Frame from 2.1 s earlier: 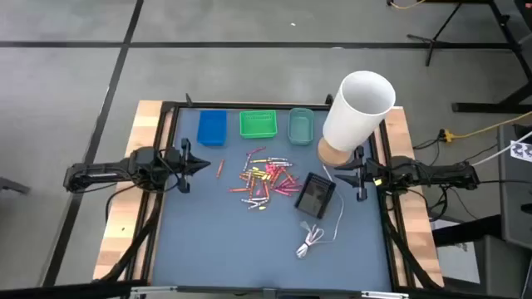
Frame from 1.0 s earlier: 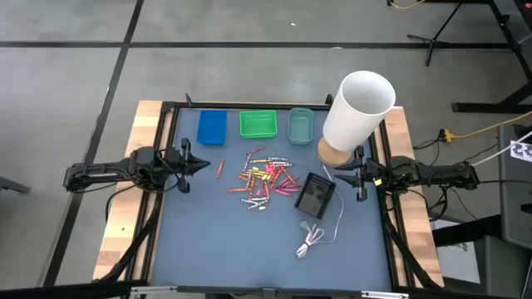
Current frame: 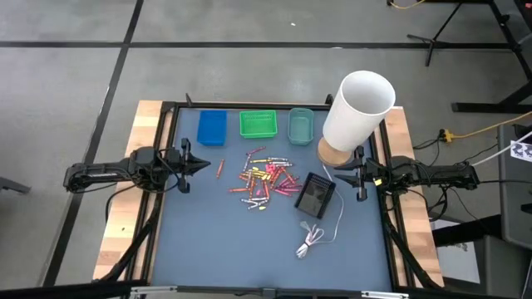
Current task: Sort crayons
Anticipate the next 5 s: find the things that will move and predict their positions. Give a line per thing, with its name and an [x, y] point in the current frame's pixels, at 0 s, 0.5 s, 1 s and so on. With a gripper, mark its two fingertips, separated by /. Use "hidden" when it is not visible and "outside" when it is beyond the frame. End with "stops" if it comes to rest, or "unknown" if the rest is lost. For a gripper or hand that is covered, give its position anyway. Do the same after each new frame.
robot's right gripper: [334, 175]/[334, 169] [336, 176]/[335, 170] [334, 166]/[333, 160] [301, 175]/[300, 167] [279, 174]/[282, 163] [277, 181]/[280, 171] [280, 175]/[284, 166] [283, 176]/[288, 168] [283, 179]/[288, 171] [284, 176]/[286, 174] [282, 174]/[283, 172]

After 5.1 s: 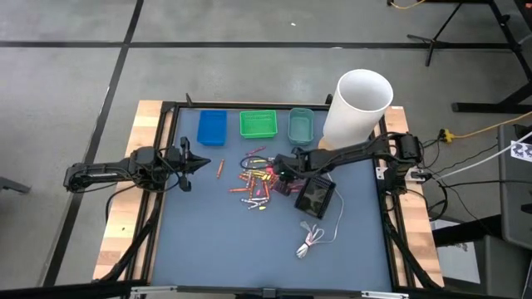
robot's left gripper: [211, 161]/[211, 161] [211, 161]/[211, 161] [211, 160]/[211, 160] [211, 160]/[211, 160] [211, 161]/[211, 161] [212, 166]/[212, 166] [214, 164]/[214, 169] [215, 160]/[216, 164] [218, 161]/[219, 165] stops
robot's right gripper: [280, 173]/[281, 171] [260, 153]/[261, 151] [260, 126]/[261, 125] [260, 118]/[260, 117] [259, 120]/[261, 116] [251, 134]/[254, 128] [234, 163]/[234, 156] [255, 191]/[254, 183] [273, 191]/[273, 183] [259, 190]/[261, 182] [248, 189]/[250, 181]

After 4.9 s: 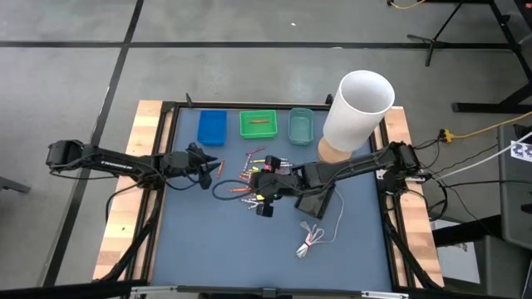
orange crayon: [220, 169] [220, 169] hidden hidden hidden hidden hidden hidden hidden hidden [262, 125]
robot's left gripper: [219, 159]/[221, 164] [221, 159]/[223, 164] [229, 157]/[231, 162] [224, 163]/[227, 167] [223, 165]/[226, 167] [223, 165]/[225, 167] [222, 163]/[224, 166] [219, 167]/[220, 169] [227, 168]/[228, 168] [243, 149]/[243, 149] [262, 125]/[262, 126]

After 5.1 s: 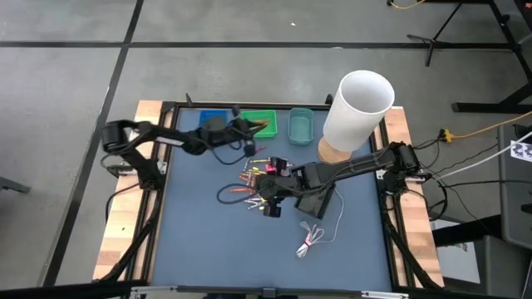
robot's left gripper: [266, 124]/[266, 125] [267, 125]/[268, 126] [266, 124]/[267, 127] [269, 129]/[271, 134] [261, 165]/[261, 171] [249, 189]/[248, 194] [237, 187]/[238, 192] [234, 188]/[235, 192] [234, 190]/[234, 190] [235, 191]/[235, 191] [240, 191]/[240, 191]
robot's right gripper: [260, 191]/[261, 183] [264, 191]/[265, 183] [264, 191]/[265, 183] [264, 191]/[265, 183] [271, 199]/[271, 191] [285, 202]/[284, 194] [286, 200]/[286, 192] [285, 200]/[284, 192] [291, 196]/[290, 188] [301, 190]/[301, 182] [305, 186]/[305, 178]

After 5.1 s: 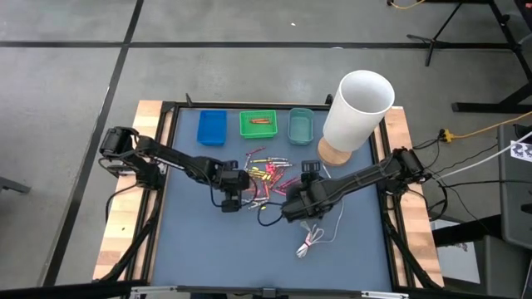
orange crayon: [244, 189] hidden hidden hidden [258, 125] hidden [258, 125] stops
robot's left gripper: [242, 190]/[242, 190] [256, 168]/[256, 168] [259, 134]/[259, 134] [257, 122]/[257, 122] [259, 123]/[260, 127] [274, 141]/[275, 145] [278, 153]/[278, 157] [277, 156]/[277, 160] [276, 157]/[276, 161] stops
robot's right gripper: [307, 185]/[307, 178] [309, 182]/[310, 174] [306, 181]/[308, 173] [288, 175]/[289, 168] [287, 175]/[288, 168] [286, 178]/[287, 171] [282, 193]/[282, 186] stops

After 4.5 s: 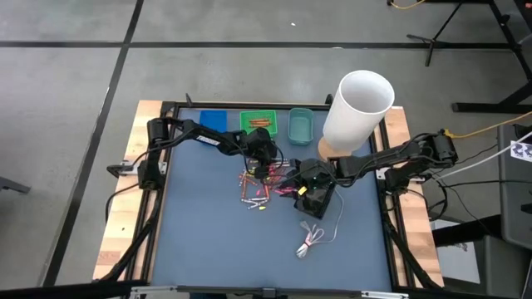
white crayon: [278, 159] [278, 159] [286, 146] [293, 132] [300, 123] [301, 130] stops
robot's left gripper: [275, 159]/[275, 162] [275, 160]/[275, 161] [285, 154]/[285, 154] [296, 135]/[296, 135] [297, 121]/[298, 122] [297, 122]/[298, 124] [294, 141]/[295, 145] [292, 164]/[293, 168] [282, 165]/[283, 169] stops
robot's right gripper: [280, 196]/[279, 189] [283, 193]/[282, 186] [290, 193]/[289, 186] stops

